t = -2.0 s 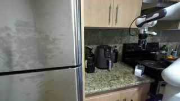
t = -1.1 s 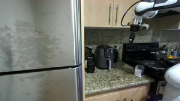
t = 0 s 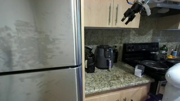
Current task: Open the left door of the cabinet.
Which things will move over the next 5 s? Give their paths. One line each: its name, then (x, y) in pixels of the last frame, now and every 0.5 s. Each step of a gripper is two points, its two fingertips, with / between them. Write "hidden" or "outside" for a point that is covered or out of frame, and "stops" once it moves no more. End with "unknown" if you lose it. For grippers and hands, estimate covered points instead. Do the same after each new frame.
gripper: (126, 24)/(122, 21) (116, 17)/(112, 13) (114, 16)/(109, 13) (111, 17)/(106, 14) (110, 17)/(107, 15) (109, 17)/(108, 17) (110, 17)/(109, 17) (111, 17)/(110, 16) (111, 16)/(111, 15) stops

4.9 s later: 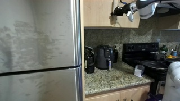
light wooden cabinet door with metal handle: (100, 13) (101, 13) (101, 12) (100, 12) (100, 12) (100, 12) (100, 12) (100, 12) (100, 12) (99, 12) (96, 12)
gripper: (112, 15)/(111, 14) (112, 13)/(112, 12) (112, 10)/(111, 9) (109, 8)/(109, 6) (101, 10)/(101, 8) (126, 5)/(126, 3) outside (130, 2)/outside (123, 9)/(120, 7) (116, 12)/(112, 10) (110, 13)/(109, 7)

